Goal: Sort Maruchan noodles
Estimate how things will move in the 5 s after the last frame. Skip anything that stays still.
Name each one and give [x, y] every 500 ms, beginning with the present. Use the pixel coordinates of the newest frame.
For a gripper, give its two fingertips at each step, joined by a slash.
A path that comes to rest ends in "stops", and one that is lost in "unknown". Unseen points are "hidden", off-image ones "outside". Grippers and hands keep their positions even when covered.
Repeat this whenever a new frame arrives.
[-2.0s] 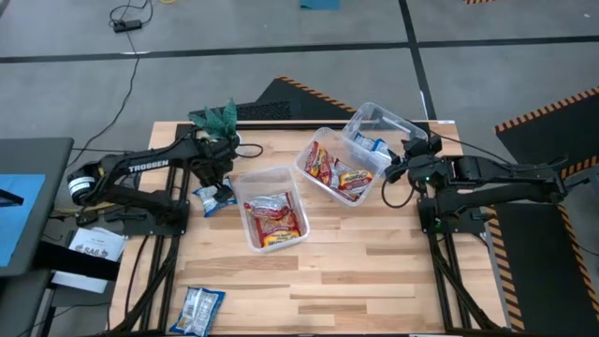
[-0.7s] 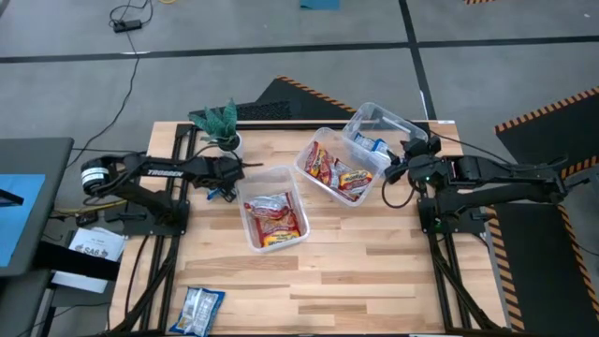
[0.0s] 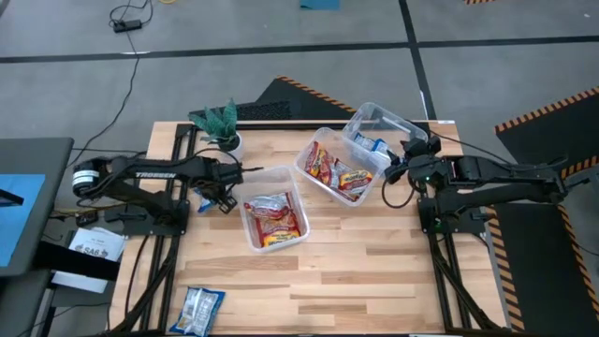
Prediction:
blue noodle packet: [209, 195] [217, 176] [258, 173] [298, 169] [334, 143] [367, 113] [379, 110] [375, 131] [373, 143] stops
robot's left gripper: [217, 197]/[217, 197] [219, 179]/[219, 179] [246, 157]/[246, 157] [295, 169]/[295, 169] [326, 149]/[326, 149] [366, 114]/[366, 114] [376, 110]/[377, 110] [374, 107]/[380, 117] [333, 112]/[337, 124] [282, 180]/[280, 195] [243, 181]/[240, 198]
robot's right gripper: [387, 151]/[401, 142] [387, 151]/[401, 142] [387, 151]/[401, 142] [387, 151]/[400, 142] [385, 149]/[398, 141] [382, 147]/[395, 138] [382, 148]/[395, 139] [381, 147]/[395, 139] [381, 148]/[394, 139] [378, 152]/[391, 143] [351, 173]/[361, 161]

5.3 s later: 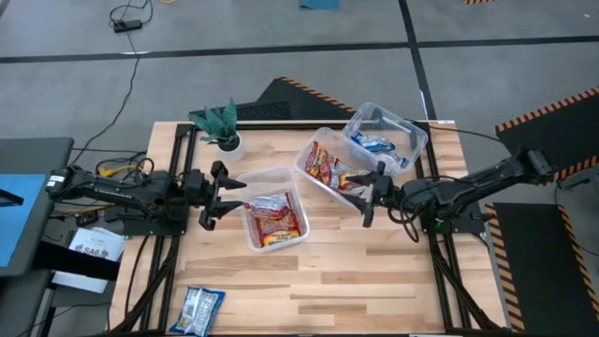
blue noodle packet: [197, 312] [197, 312] [197, 312] [197, 312] [197, 312] [197, 312] [197, 312] [197, 312] [197, 312] [198, 314] [209, 304]
robot's left gripper: [246, 185]/[242, 201] [246, 190]/[242, 206] [247, 190]/[243, 207] [247, 191]/[244, 208] [248, 191]/[244, 208] [245, 214]/[236, 228] [217, 294]/[217, 305] [204, 301]/[209, 314] [198, 294]/[204, 308] [201, 294]/[206, 308] [209, 293]/[210, 293]
robot's right gripper: [341, 193]/[346, 177] [340, 193]/[345, 177] [340, 193]/[345, 177] [341, 188]/[347, 173] [341, 185]/[348, 170] [341, 184]/[348, 169] [341, 185]/[348, 170] [341, 182]/[348, 167] stops

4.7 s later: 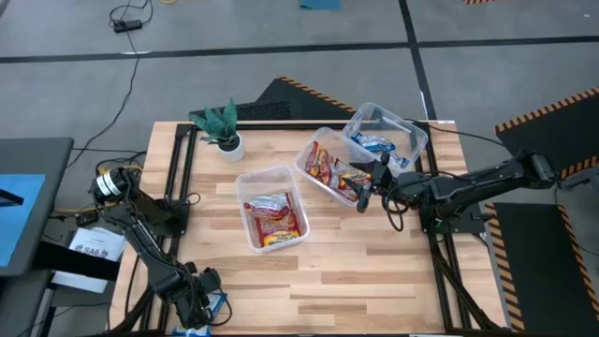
blue noodle packet: [199, 314] [217, 296] [235, 291] [260, 257] [295, 183] [335, 132] [370, 117] [375, 124] [367, 129] stops
robot's left gripper: [201, 295]/[203, 300] [218, 290]/[218, 290] [230, 293]/[230, 293] [258, 257]/[258, 257] [286, 169]/[286, 169] [329, 117]/[329, 117] [378, 109]/[378, 109] [382, 107]/[383, 110] [355, 96]/[356, 103] [326, 143]/[325, 152] [280, 173]/[279, 181]
robot's right gripper: [342, 177]/[350, 163] [342, 177]/[350, 163] [342, 178]/[350, 164] [342, 178]/[349, 164] [358, 200]/[360, 181] [359, 203]/[361, 184] stops

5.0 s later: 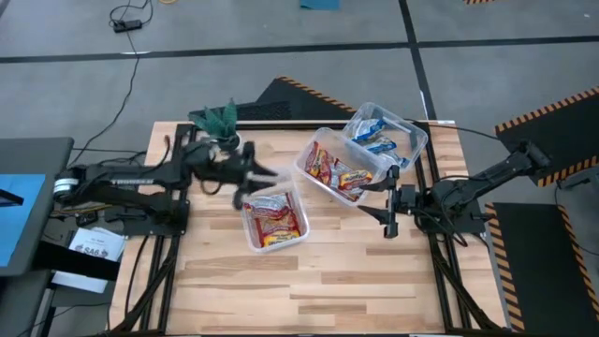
robot's left gripper: [280, 173]/[279, 181] [246, 197]/[246, 198] [236, 216]/[236, 216] [231, 214]/[231, 214] [232, 212]/[232, 212] [232, 212]/[232, 212] [234, 214]/[234, 214] [236, 206]/[236, 206] stops
robot's right gripper: [358, 206]/[359, 187] [356, 202]/[358, 184] [356, 202]/[358, 184] [363, 187]/[365, 181] [378, 195]/[378, 194] [375, 195]/[375, 195] [371, 197]/[371, 197] [371, 199]/[371, 199] [371, 201]/[371, 199] stops

